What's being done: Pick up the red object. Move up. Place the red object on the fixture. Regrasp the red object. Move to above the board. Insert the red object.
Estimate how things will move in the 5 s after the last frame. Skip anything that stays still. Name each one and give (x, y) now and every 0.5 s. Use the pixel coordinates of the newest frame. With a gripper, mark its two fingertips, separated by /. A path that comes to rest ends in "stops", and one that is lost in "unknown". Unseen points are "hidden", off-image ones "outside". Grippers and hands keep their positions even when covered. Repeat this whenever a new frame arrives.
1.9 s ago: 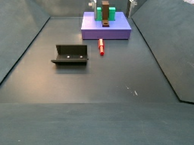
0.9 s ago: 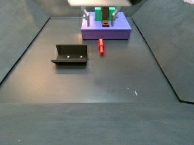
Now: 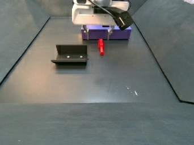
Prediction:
red peg: (101, 47) (101, 47) (101, 47) (101, 46) (100, 45) (99, 45) (100, 43) (98, 37) (91, 33) (79, 31) (68, 30)
gripper: (88, 38)/(106, 38) (89, 41)/(107, 42) (90, 42)/(107, 43) (95, 43)/(103, 43) (96, 42)/(104, 43) (94, 41)/(102, 42) (95, 38)/(103, 39) (94, 31)/(103, 31) (86, 28)/(95, 30) (73, 25)/(82, 28) (60, 20)/(70, 22)

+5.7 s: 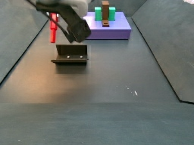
red peg: (53, 27) (63, 42) (71, 46) (72, 47) stops
gripper: (47, 18)/(59, 19) (56, 31)/(66, 33) (67, 36)/(77, 37) (66, 39)/(76, 40) (68, 38)/(77, 40) (59, 31)/(81, 35) (59, 25)/(81, 32) (51, 24)/(74, 31) (48, 23)/(73, 27) (52, 22)/(75, 25) (54, 27)/(76, 29)

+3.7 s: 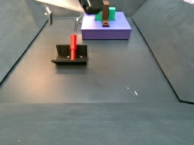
gripper: (50, 23)/(74, 29) (47, 23)/(72, 26) (54, 22)/(76, 25) (54, 31)/(75, 32) (56, 34)/(78, 34) (60, 40)/(81, 40) (62, 43)/(84, 43) (68, 43)/(81, 43) (70, 43)/(79, 43) (68, 40)/(78, 40) (67, 40)/(76, 40)

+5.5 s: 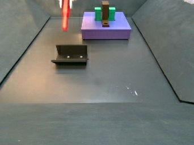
red peg: (65, 14) hidden hidden hidden hidden hidden (101, 2) (103, 5) (104, 9) (106, 11) (108, 12)
gripper: (60, 6)/(71, 7) outside outside outside outside outside outside (99, 3)/(107, 4) (99, 5)/(107, 6) (100, 6)/(108, 7) (104, 6)/(112, 7)

